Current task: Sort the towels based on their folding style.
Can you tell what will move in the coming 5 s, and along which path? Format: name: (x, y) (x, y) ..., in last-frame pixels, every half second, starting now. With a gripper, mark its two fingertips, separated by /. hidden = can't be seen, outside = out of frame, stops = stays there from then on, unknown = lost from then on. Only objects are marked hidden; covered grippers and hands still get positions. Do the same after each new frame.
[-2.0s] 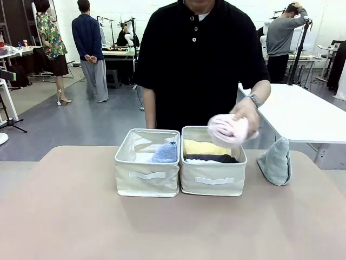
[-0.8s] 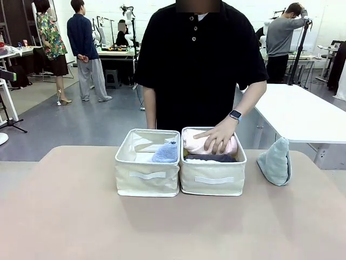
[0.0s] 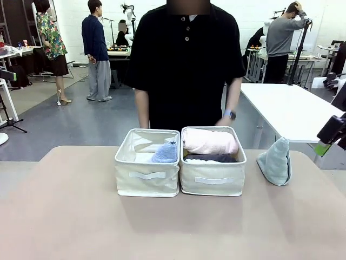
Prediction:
triangle-folded mint towel: (276, 163) (276, 163) (276, 163) (276, 163) (276, 163) (276, 163) (276, 163) (276, 163) (276, 163) (284, 157) (309, 108)
robot's right gripper: (343, 147)/(320, 152) (339, 149)/(316, 153) (314, 145)/(289, 145) (297, 139)/(271, 141) (301, 140)/(274, 142) (300, 139)/(273, 141) (292, 147)/(267, 147) (282, 155)/(279, 155) (286, 156)/(277, 156) (288, 153)/(282, 153) (328, 91)/(320, 92)

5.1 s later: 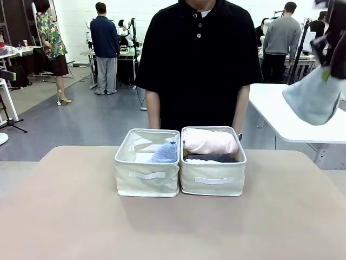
triangle-folded mint towel: (315, 96) (313, 93) (277, 101) (247, 102) (217, 104) (189, 105) (171, 104) (161, 108) (157, 121) (155, 135) (155, 142)
robot's right gripper: (335, 79)/(326, 79) (333, 74)/(324, 75) (300, 82)/(293, 83) (218, 90)/(215, 91) (208, 88)/(207, 90) (208, 89)/(207, 91) (183, 90)/(182, 92) (173, 92)/(172, 94) (167, 103)/(166, 105) (166, 120)/(166, 123) (166, 128)/(165, 131)

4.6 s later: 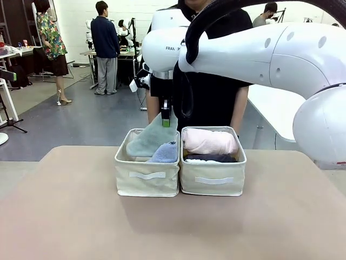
triangle-folded mint towel: (155, 138) (155, 143) (155, 146) (156, 147) stops
robot's right gripper: (167, 123)/(166, 126) (166, 129)/(165, 132) (167, 137)/(166, 140) (168, 141)/(166, 146) (169, 135)/(165, 145) (169, 134)/(165, 144) (170, 127)/(166, 138) (183, 106)/(175, 116) (266, 55)/(254, 66) (288, 84)/(276, 94) (283, 91)/(270, 100)

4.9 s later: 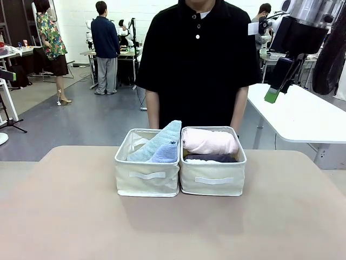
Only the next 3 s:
robot's right gripper: (281, 93)/(269, 102) (284, 90)/(272, 99) (336, 66)/(340, 71) outside outside outside outside

